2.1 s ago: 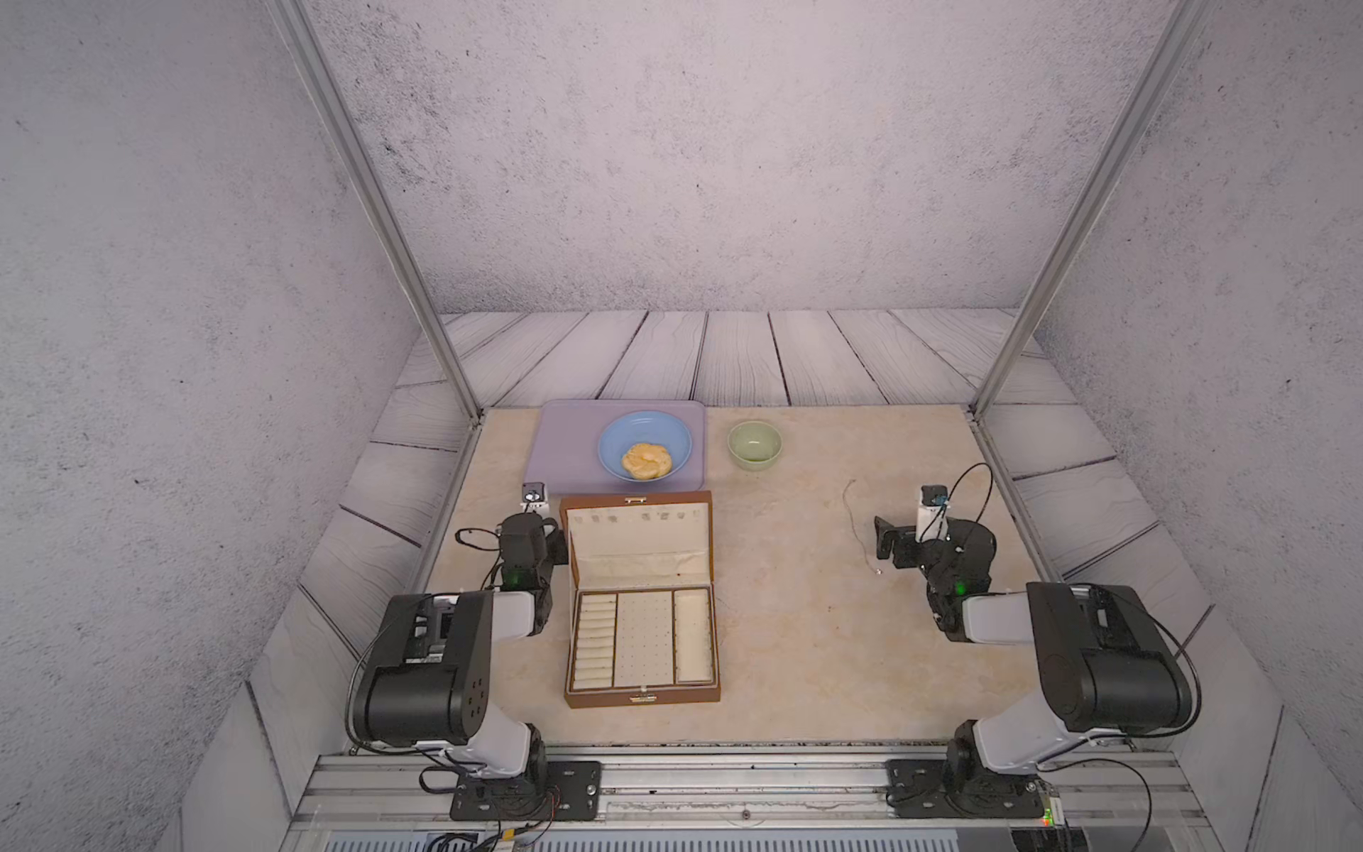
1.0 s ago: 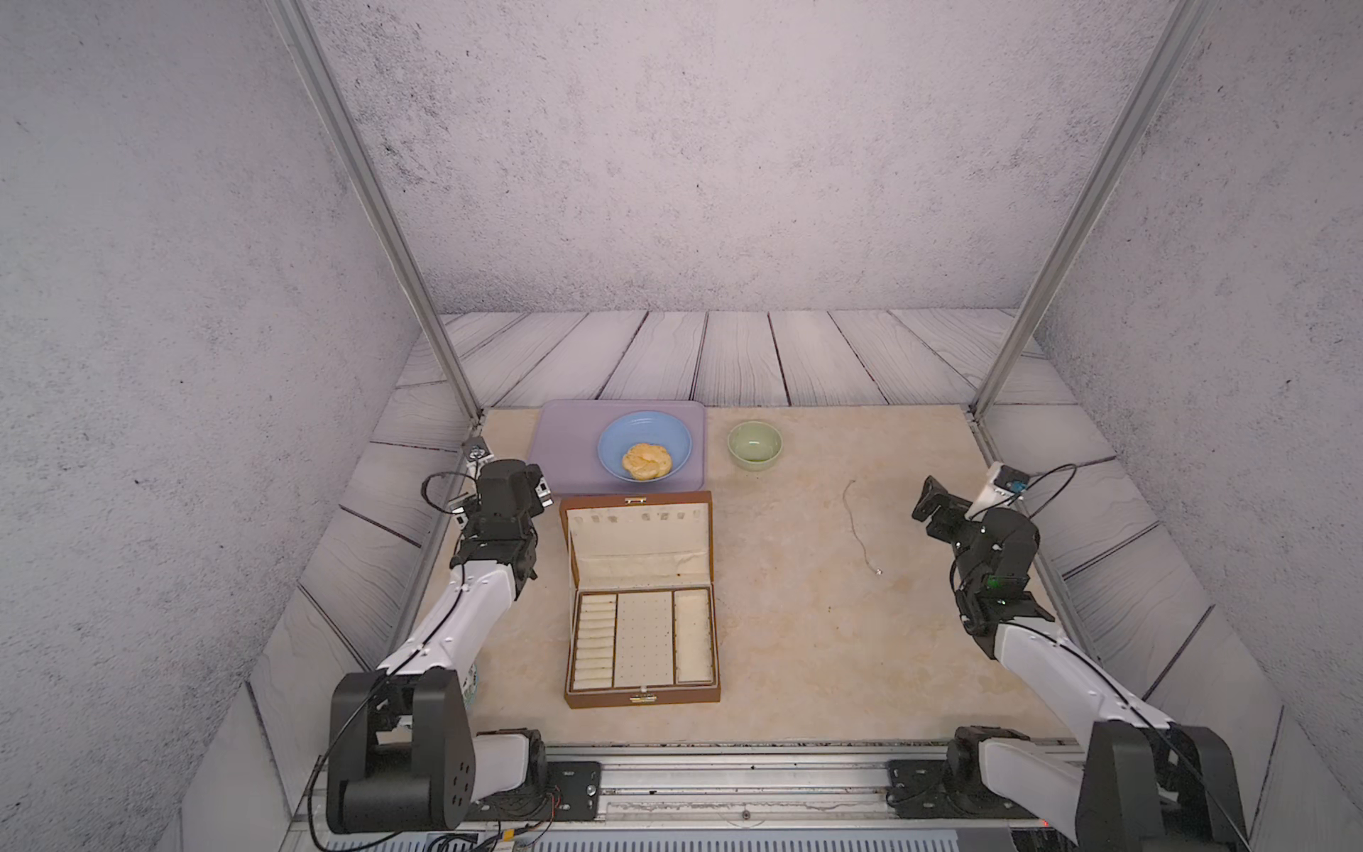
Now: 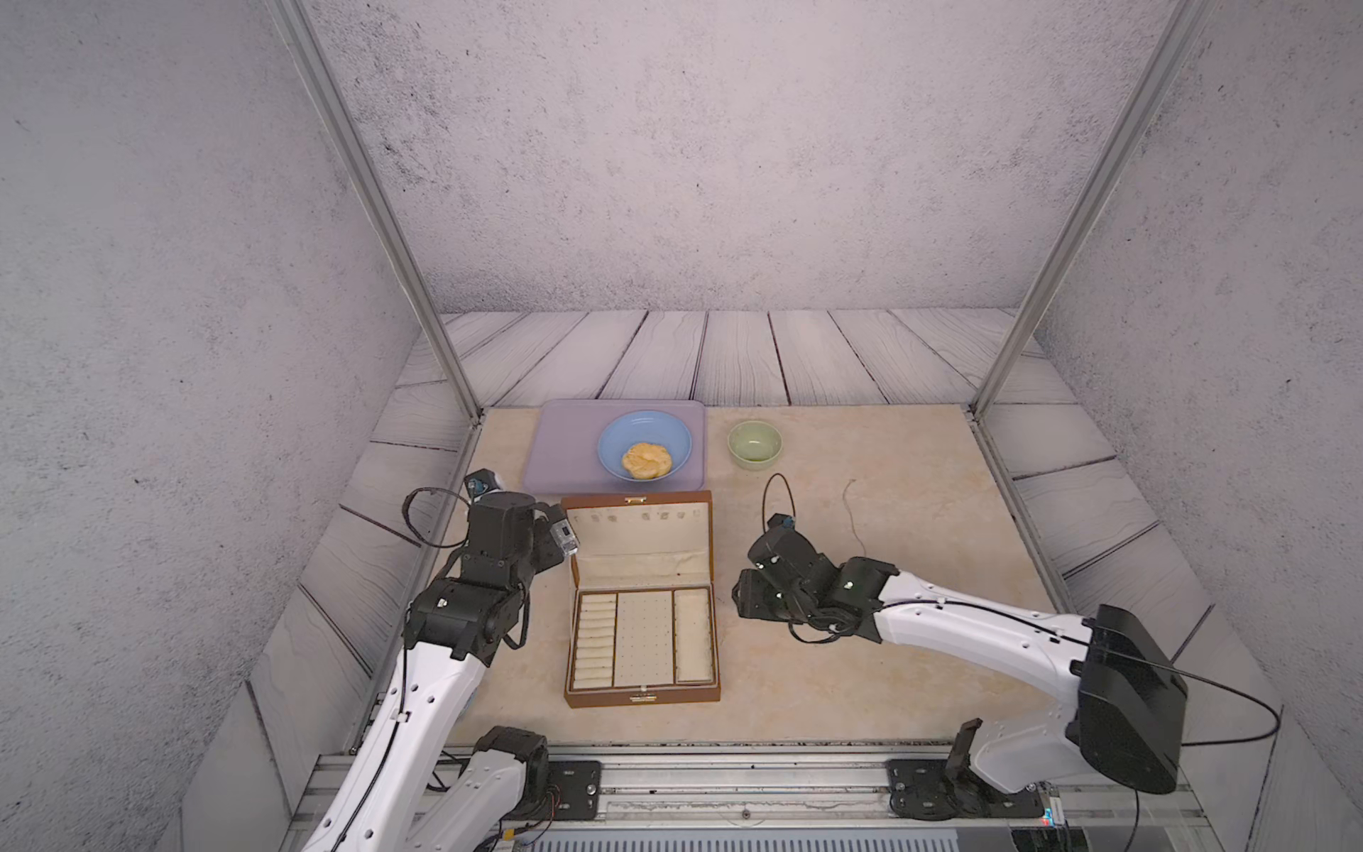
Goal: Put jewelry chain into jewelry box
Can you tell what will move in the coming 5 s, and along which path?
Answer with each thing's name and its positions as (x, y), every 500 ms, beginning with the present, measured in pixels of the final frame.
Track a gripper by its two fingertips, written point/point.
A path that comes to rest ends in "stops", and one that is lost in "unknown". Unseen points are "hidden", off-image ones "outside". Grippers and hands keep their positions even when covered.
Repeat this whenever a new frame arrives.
brown jewelry box: (641, 599) (645, 599) (650, 599) (713, 571) (758, 541) (748, 557) stops
robot's left gripper: (499, 544)/(560, 517) (499, 557)/(562, 533) (500, 556)/(562, 532) (508, 553)/(570, 529) (529, 543)/(587, 520) (529, 543)/(586, 520) (531, 539)/(589, 516) (581, 537)/(624, 509) (600, 541)/(642, 513) stops
robot's right gripper: (734, 592)/(764, 596) (697, 613)/(718, 614) (718, 617)/(723, 617) (777, 593)/(782, 594) (812, 569)/(816, 569) (805, 582)/(810, 583) (799, 579)/(819, 583) (812, 540)/(865, 544) (862, 549)/(899, 554) (869, 556)/(890, 562) (867, 568)/(886, 573)

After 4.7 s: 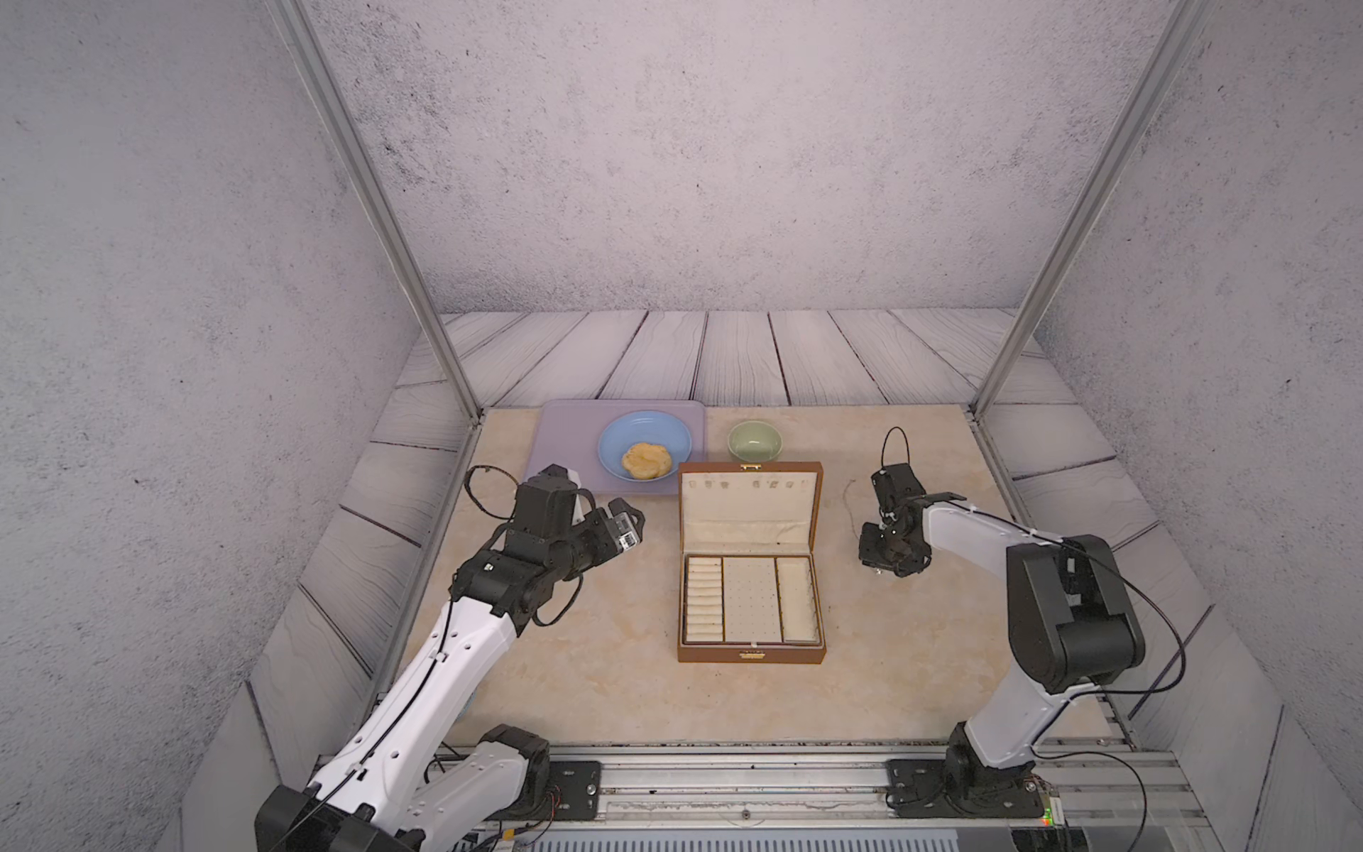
robot's right gripper: (868, 559)/(887, 564) (870, 569)/(884, 573) (876, 567)/(880, 568) (881, 562)/(883, 563) (858, 559)/(871, 563) (859, 546)/(871, 549) (863, 547)/(864, 548) (871, 529)/(871, 529) (857, 505)/(871, 509) (845, 471)/(859, 475) (844, 477)/(856, 481)

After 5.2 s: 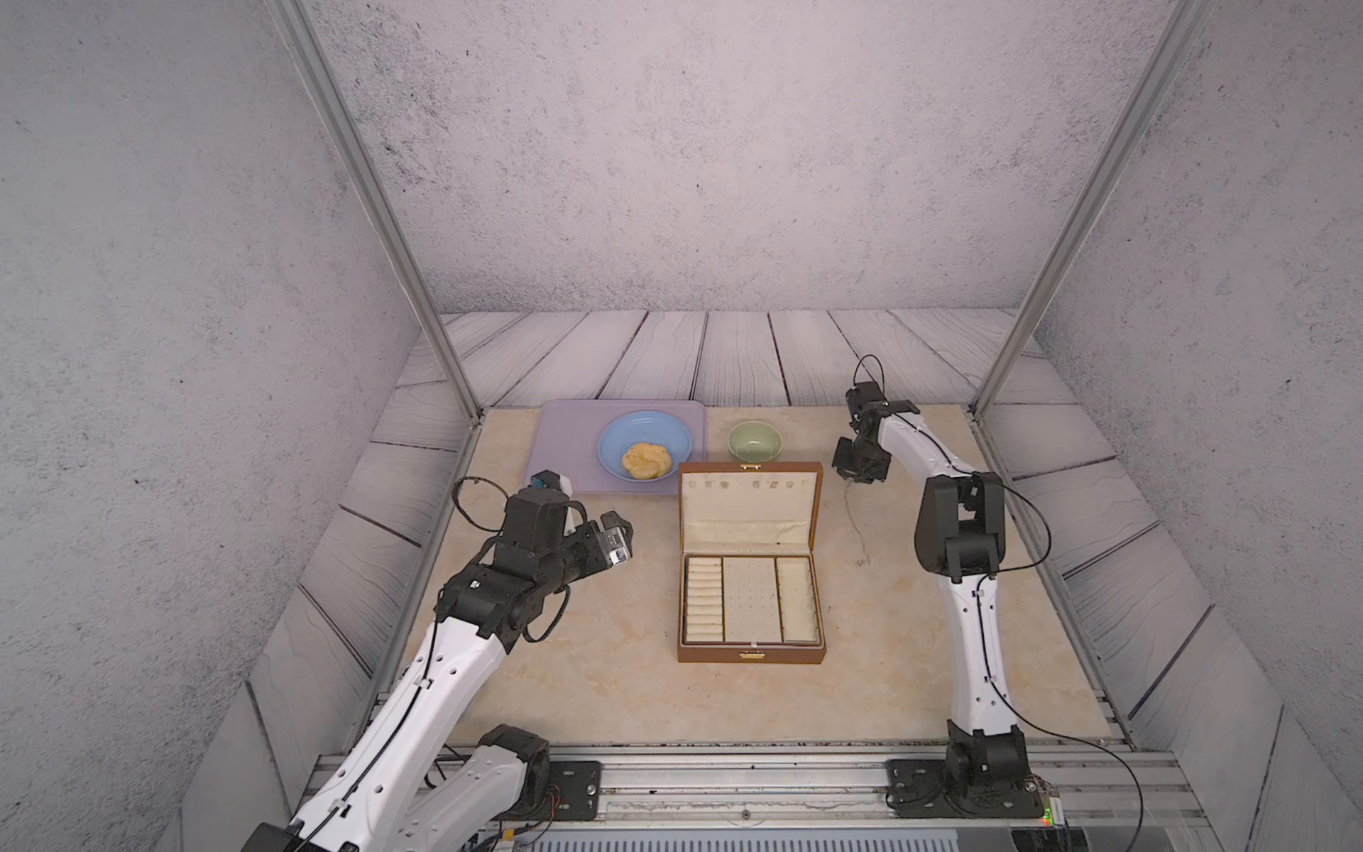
thin silver jewelry chain: (856, 524) (856, 525) (856, 526) (856, 526) (856, 526) (856, 526) (856, 526) (858, 524) (860, 522) (883, 527) (901, 507)
robot's left gripper: (578, 548)/(630, 528) (576, 548)/(628, 529) (575, 548)/(627, 529) (575, 552)/(627, 533) (599, 554)/(649, 536) (598, 551)/(648, 534) (595, 551)/(645, 533) (595, 551)/(645, 533) (597, 551)/(647, 533) (685, 525)/(729, 531) (787, 509)/(821, 536)
robot's right gripper: (844, 476)/(854, 479) (849, 479)/(849, 479) (860, 464)/(860, 464) (858, 517)/(869, 520) (860, 560)/(872, 564) (853, 564)/(869, 568) (858, 561)/(865, 563) (862, 561)/(866, 562) (874, 542)/(875, 542) (907, 491)/(909, 491) (922, 440)/(923, 440)

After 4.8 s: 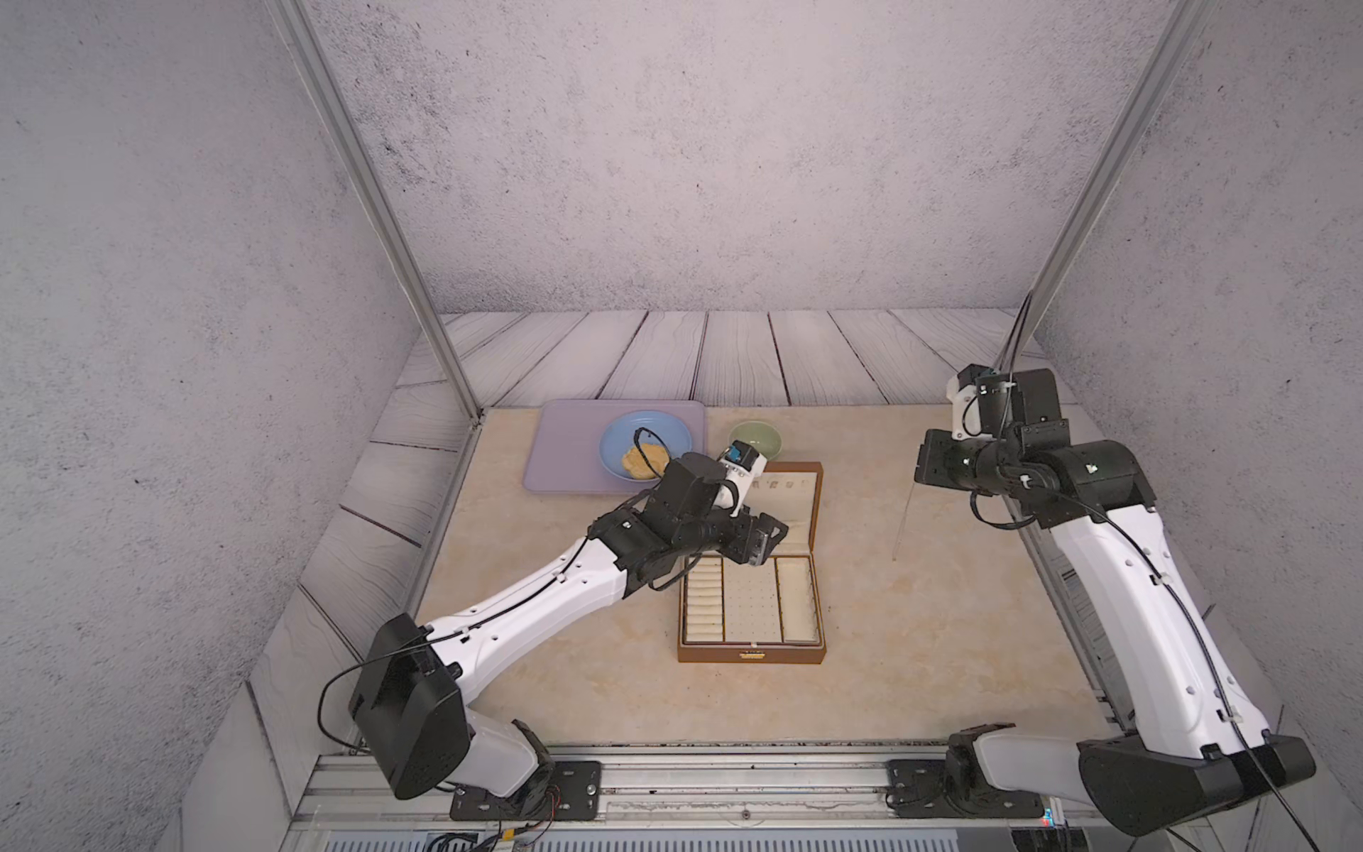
thin silver jewelry chain: (905, 518) (894, 491) (885, 487) (886, 488) (887, 490) (887, 493) (888, 496) (873, 513) (813, 538) (772, 539) (738, 534)
robot's left gripper: (749, 511)/(786, 530) (827, 497)/(859, 531) (875, 477)/(902, 518) (893, 483)/(915, 519) (901, 498)/(905, 503) (894, 510)/(897, 513) (890, 512)/(891, 513) (866, 522)/(868, 523) (781, 559)/(782, 561) (693, 568)/(695, 570) (672, 568)/(674, 570)
robot's right gripper: (921, 456)/(923, 457) (910, 434)/(911, 434) (899, 438)/(900, 438) (899, 439)/(900, 439) (899, 438)/(900, 438) (904, 438)/(905, 438) (905, 437)/(906, 438) (894, 467)/(908, 470) (861, 500)/(876, 504) (776, 499)/(795, 511) (756, 483)/(772, 499)

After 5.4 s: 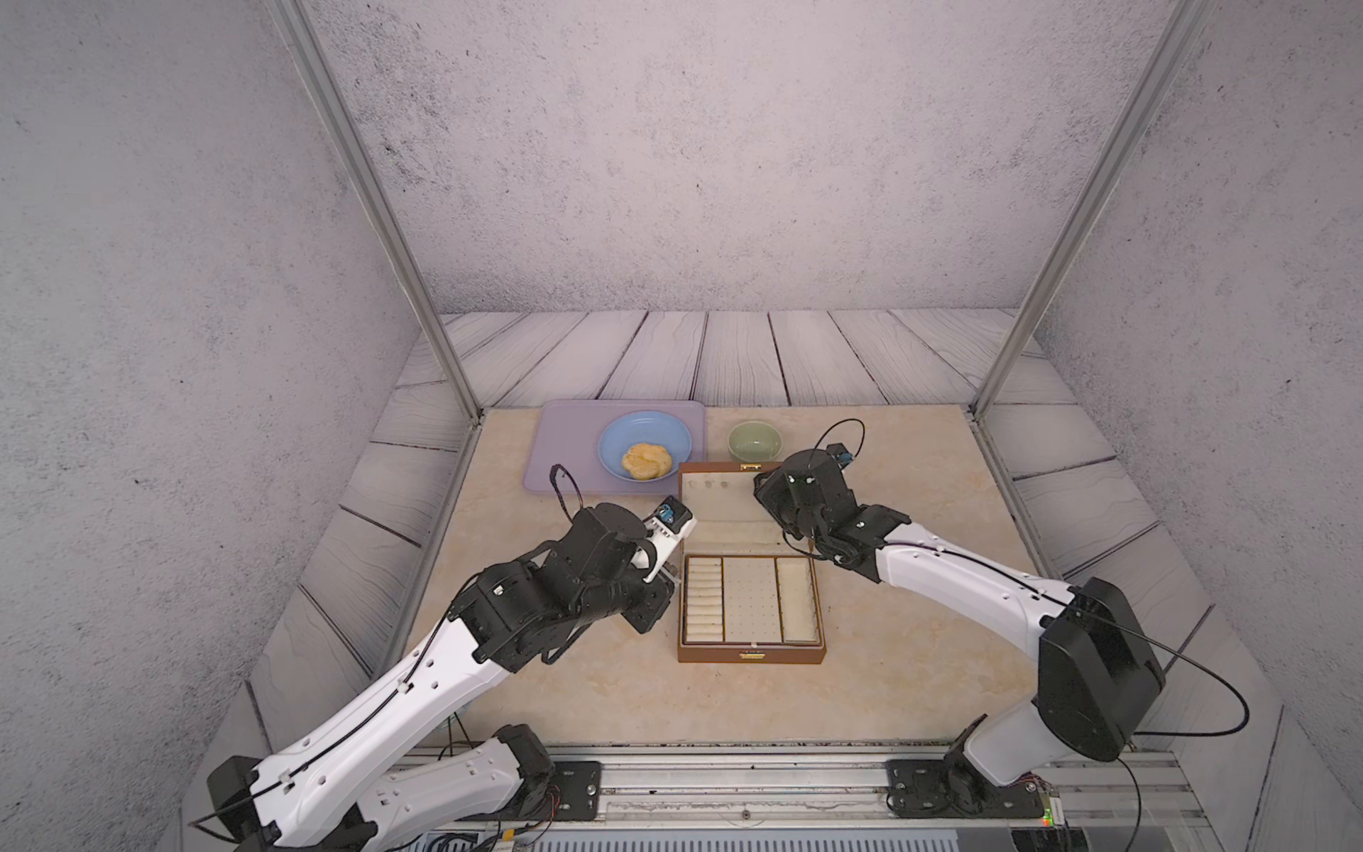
thin silver jewelry chain: (711, 530) (710, 531) (711, 534) (713, 536) (707, 566) (708, 582) (716, 578) (720, 577) (720, 576) (727, 568) (736, 555)
robot's left gripper: (671, 570)/(673, 572) (672, 573)/(673, 574) (673, 574)/(674, 576) (675, 576)/(677, 578) (685, 579)/(687, 580) (698, 566)/(699, 567) (708, 552)/(709, 554) (711, 553)/(712, 555) (710, 549)/(711, 551) (716, 546)/(717, 547) (727, 533)/(728, 534)
robot's right gripper: (759, 476)/(773, 493) (758, 480)/(771, 496) (759, 485)/(770, 501) (758, 490)/(771, 506) (761, 479)/(783, 489) (740, 545)/(754, 534) (720, 567)/(725, 552) (707, 565)/(710, 554) (708, 553)/(708, 553) (731, 541)/(732, 541) (743, 532)/(744, 532)

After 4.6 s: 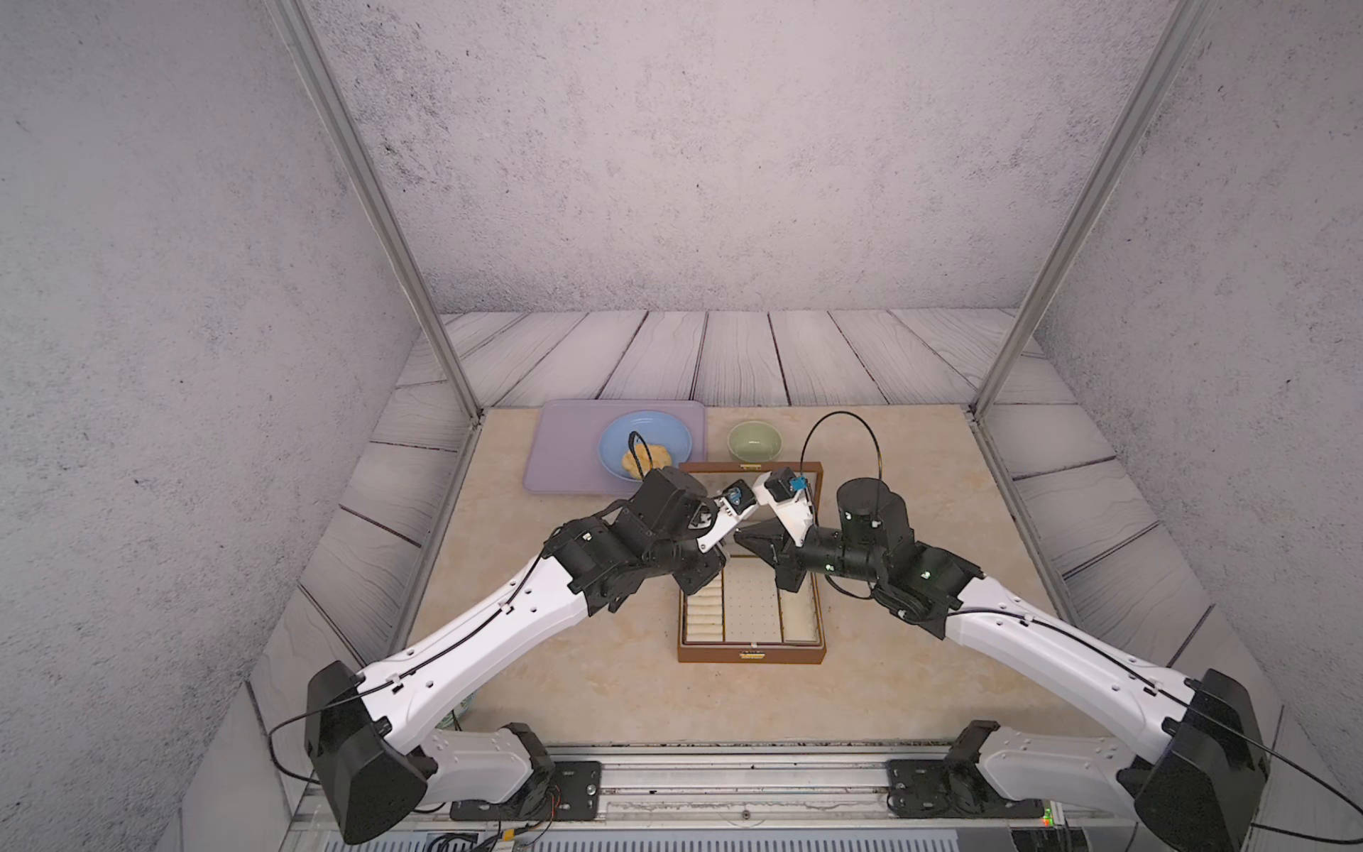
thin silver jewelry chain: (728, 567) (738, 552) (745, 537) (749, 522) (754, 507) stops
robot's left gripper: (720, 542)/(721, 543) (728, 528)/(729, 530) (738, 509)/(740, 510) (750, 491)/(752, 492) stops
robot's right gripper: (734, 538)/(735, 538) (745, 529)/(745, 529) (754, 508)/(755, 508) (764, 495)/(764, 495) stops

